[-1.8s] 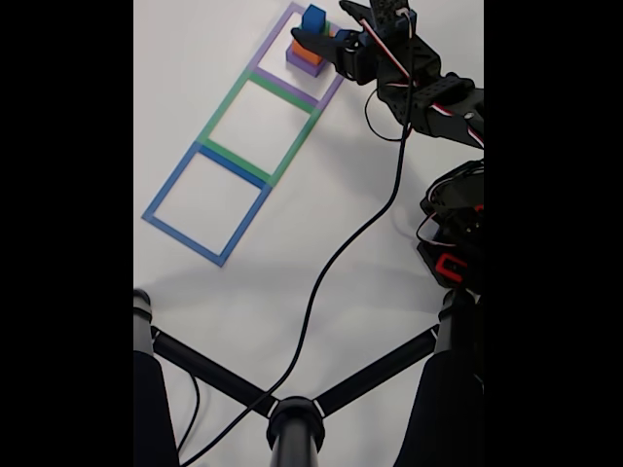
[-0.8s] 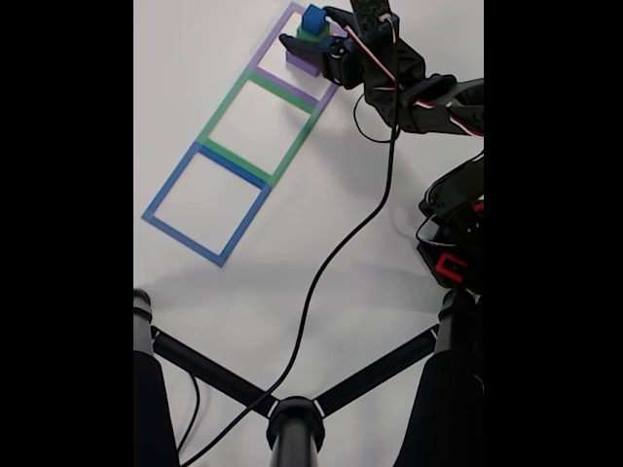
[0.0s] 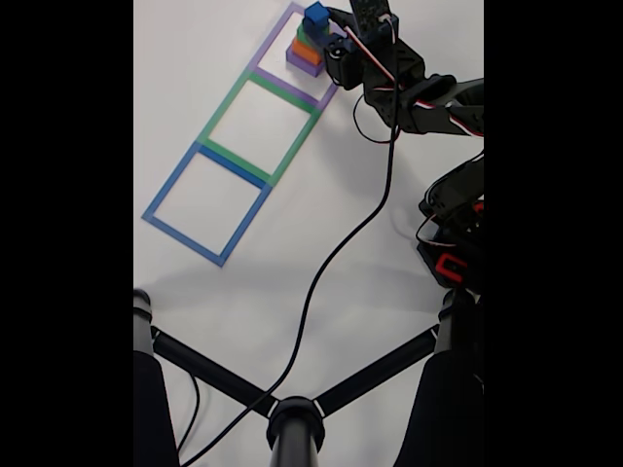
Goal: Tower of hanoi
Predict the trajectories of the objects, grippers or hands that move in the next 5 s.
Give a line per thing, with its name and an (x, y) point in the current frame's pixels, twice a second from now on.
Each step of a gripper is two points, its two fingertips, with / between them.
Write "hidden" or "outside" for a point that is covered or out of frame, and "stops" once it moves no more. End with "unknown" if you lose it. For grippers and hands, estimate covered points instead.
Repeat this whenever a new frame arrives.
small blue cube: (316, 17) (307, 6) (336, 1) (385, 1) (360, 39) (314, 82) (279, 101) (268, 114) (263, 118) stops
black robot gripper: (305, 25)/(324, 9) (295, 15)/(314, 2) (326, 10)/(343, 0) (372, 13)/(390, 1) (348, 51)/(365, 37) (304, 92)/(319, 76) (270, 109)/(285, 90) (259, 123)/(273, 104) (253, 126)/(267, 107) (252, 135)/(269, 110) (242, 122)/(262, 93)

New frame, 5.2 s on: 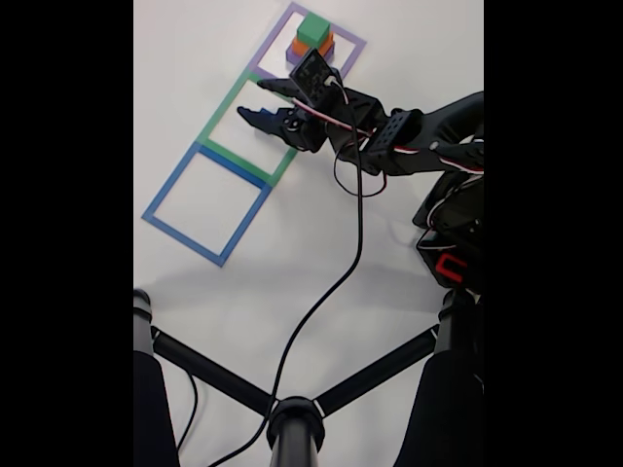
black robot gripper: (238, 109)/(258, 83) (320, 67)/(334, 54) (360, 39)/(376, 24) (357, 33)/(381, 15) (316, 46)/(365, 17) (297, 47)/(356, 13) (291, 46)/(348, 11) (280, 55)/(335, 17) (278, 55)/(331, 18) (277, 55)/(328, 19) (285, 47)/(325, 21)

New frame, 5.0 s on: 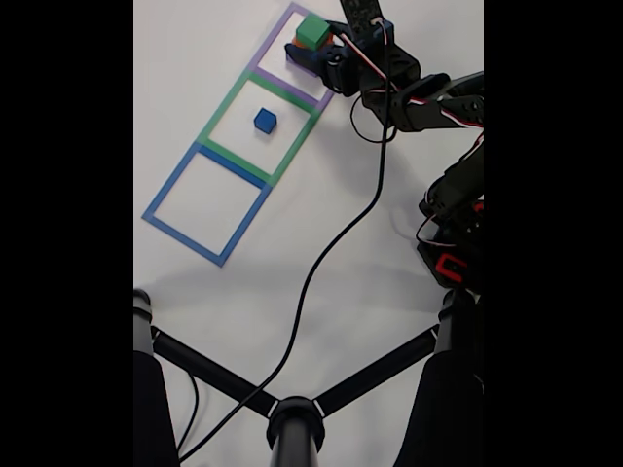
green block: (312, 32) (310, 32) (300, 24) (310, 8) (345, 13) (339, 54) (297, 108) (255, 162) (230, 189) (220, 192) (217, 195)
black robot gripper: (286, 47)/(325, 21) (293, 42)/(322, 23) (286, 35)/(312, 16) (296, 23)/(323, 4) (331, 29)/(358, 8) (323, 77)/(351, 37) (285, 129)/(305, 91) (248, 181)/(259, 146) (225, 206)/(234, 173) (215, 208)/(224, 177) (209, 212)/(218, 179)

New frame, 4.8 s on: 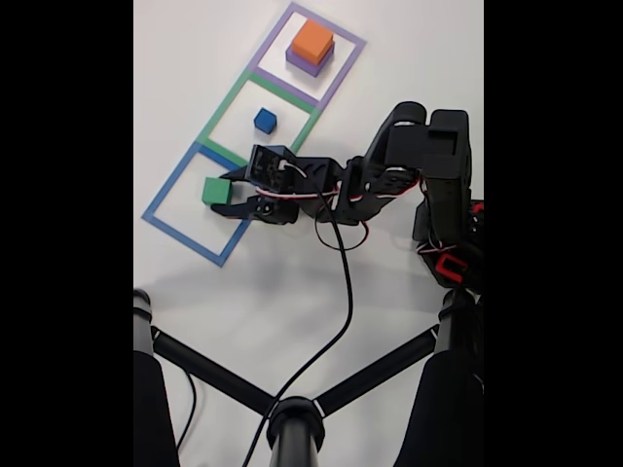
black robot gripper: (211, 207)/(220, 176) (206, 218)/(215, 182) (201, 208)/(212, 165) (257, 159)/(265, 134) (314, 112)/(321, 97) (324, 102)/(337, 83) (292, 122)/(319, 87) (276, 138)/(309, 98) (268, 137)/(296, 102) (260, 136)/(283, 106) (252, 134)/(270, 110)

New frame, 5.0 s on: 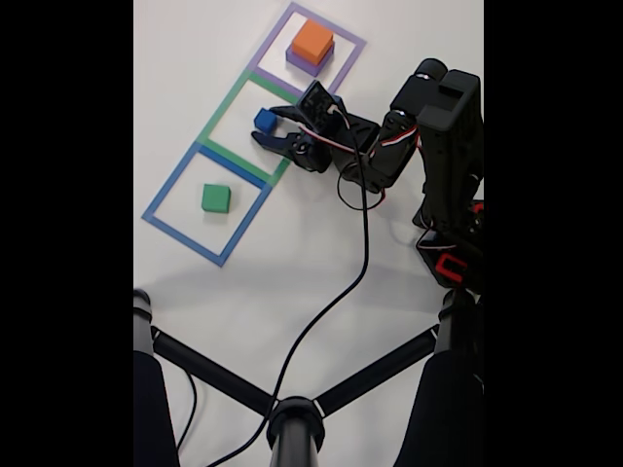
small blue cube: (266, 121) (270, 116) (278, 110) (297, 97) (311, 106) (294, 146) (255, 171) (227, 192) (213, 193) stops
black robot gripper: (252, 134)/(270, 110) (259, 127)/(275, 106) (268, 118)/(283, 100) (289, 109)/(303, 89) (302, 125)/(317, 91) (286, 163)/(298, 129) (249, 185)/(258, 156) (221, 203)/(229, 178) (206, 204)/(214, 179) (208, 206)/(215, 181) (198, 210)/(206, 174)

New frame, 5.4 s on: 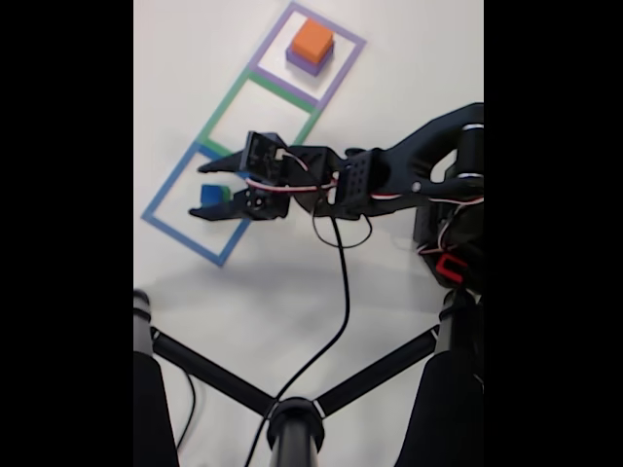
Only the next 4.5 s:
black robot gripper: (190, 212)/(199, 169) (239, 152)/(243, 136) (313, 73)/(321, 59) (343, 39)/(366, 20) (332, 47)/(376, 22) (314, 58)/(370, 27) (301, 66)/(360, 28) (292, 67)/(348, 29) (284, 64)/(339, 26) (280, 64)/(333, 25)

